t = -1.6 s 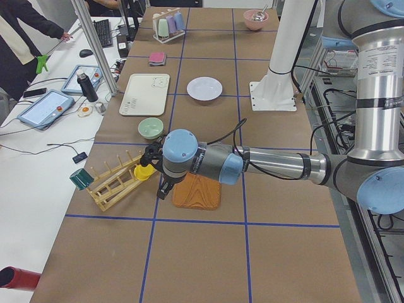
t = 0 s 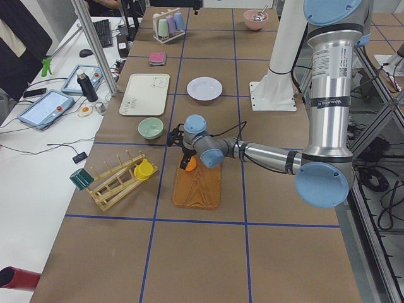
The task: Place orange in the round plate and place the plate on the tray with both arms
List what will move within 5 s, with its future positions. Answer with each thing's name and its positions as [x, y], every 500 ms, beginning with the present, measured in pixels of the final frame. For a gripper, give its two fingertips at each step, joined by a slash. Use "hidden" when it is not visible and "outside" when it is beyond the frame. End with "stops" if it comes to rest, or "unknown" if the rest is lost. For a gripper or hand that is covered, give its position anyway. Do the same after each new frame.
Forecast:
orange fruit: [191, 164] [190, 152] [188, 139] [188, 123] [194, 90] [197, 89] [199, 88] stops
left gripper: [183, 169]/[188, 161] [182, 157]/[187, 149] [181, 145]/[186, 137] [182, 129]/[186, 122] [193, 96]/[194, 88] [196, 94]/[198, 86] [200, 91]/[201, 85] [190, 101]/[192, 94] [176, 113]/[179, 107] [170, 148]/[173, 141] [164, 189]/[168, 181]
right gripper: [196, 15]/[197, 13] [195, 15]/[196, 13] [194, 15]/[196, 13] [194, 16]/[195, 13] [192, 20]/[194, 17] [192, 21]/[195, 19] [192, 22]/[196, 20] [193, 26]/[198, 26] [194, 30]/[200, 33] [202, 42]/[209, 46] [213, 55]/[220, 60]

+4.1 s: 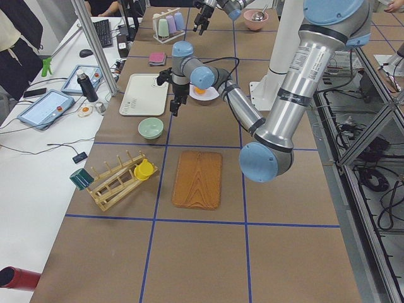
orange fruit: [200, 88] [200, 88] [201, 88] [201, 88] [200, 88] [199, 89] [196, 89] [186, 85] [176, 80] [157, 82] [138, 85]
white round plate: [205, 88] [205, 88] [205, 88] [205, 88] [204, 89] [202, 89] [200, 90] [191, 84] [182, 78] [163, 80] [143, 84]
left gripper: [174, 116]/[176, 109] [169, 156]/[172, 149] [164, 196]/[167, 188] [168, 198]/[171, 190] [170, 199]/[174, 191] stops
right gripper: [194, 31]/[201, 35] [204, 44]/[212, 49] [215, 58]/[222, 63] [215, 67]/[223, 73] [215, 75]/[221, 81] [210, 78]/[215, 82] [206, 81]/[209, 84] [198, 75]/[201, 77] [191, 68]/[193, 71] [173, 71]/[175, 74] [155, 76]/[158, 78]

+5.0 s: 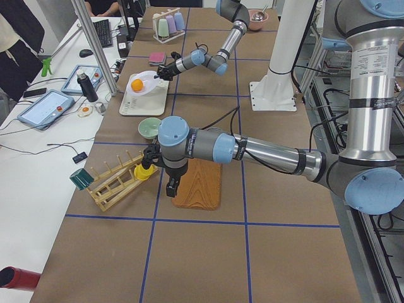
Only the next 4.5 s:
orange fruit: [137, 85] [145, 86] [152, 87] [151, 86] stops
left gripper: [171, 197]/[174, 189] [172, 198]/[175, 190] [173, 200]/[176, 191] [181, 207]/[184, 199] [186, 211]/[188, 202] [187, 212]/[190, 203] stops
right gripper: [154, 76]/[157, 79] [162, 68]/[168, 69] [170, 60]/[179, 58] [171, 37]/[175, 35] outside outside outside outside outside outside

